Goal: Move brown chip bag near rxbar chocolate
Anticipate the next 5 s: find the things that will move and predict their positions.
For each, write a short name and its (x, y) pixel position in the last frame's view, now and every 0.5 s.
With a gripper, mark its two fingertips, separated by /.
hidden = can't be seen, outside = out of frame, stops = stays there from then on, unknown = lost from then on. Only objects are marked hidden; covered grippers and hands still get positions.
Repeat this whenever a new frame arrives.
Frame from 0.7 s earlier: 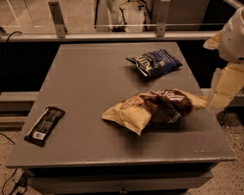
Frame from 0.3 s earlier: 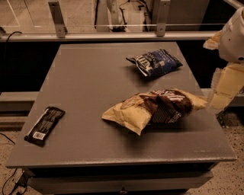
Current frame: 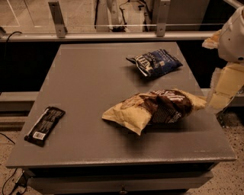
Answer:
brown chip bag: (154, 109) (154, 109) (154, 109) (154, 109) (155, 110) (157, 108) (162, 98) (167, 80) (170, 62) (162, 56) (134, 54)
robot gripper with yellow fingers: (209, 111)/(204, 45) (189, 123)/(175, 55) (175, 130)/(159, 68) (166, 127)/(152, 85) (161, 114)/(153, 95) (160, 102)/(157, 95) (165, 90)/(162, 83) (171, 68)/(168, 60) (175, 48)/(171, 38) (168, 39)/(164, 29) (143, 33)/(139, 23)

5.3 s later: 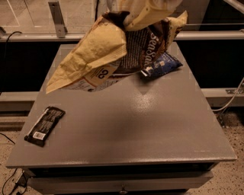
brown chip bag: (116, 53) (108, 50) (97, 53) (72, 49) (47, 55) (45, 61) (39, 76) (41, 86) (39, 90) (43, 96) (47, 101)
robot gripper with yellow fingers: (127, 29)/(123, 19) (118, 30)/(115, 21) (106, 37)/(103, 29) (80, 35)/(77, 27) (55, 41)/(52, 33) (52, 46)/(49, 38) (43, 59)/(40, 51) (44, 72)/(40, 64) (42, 78)/(39, 70) (42, 83)/(34, 62) (43, 89)/(29, 55)

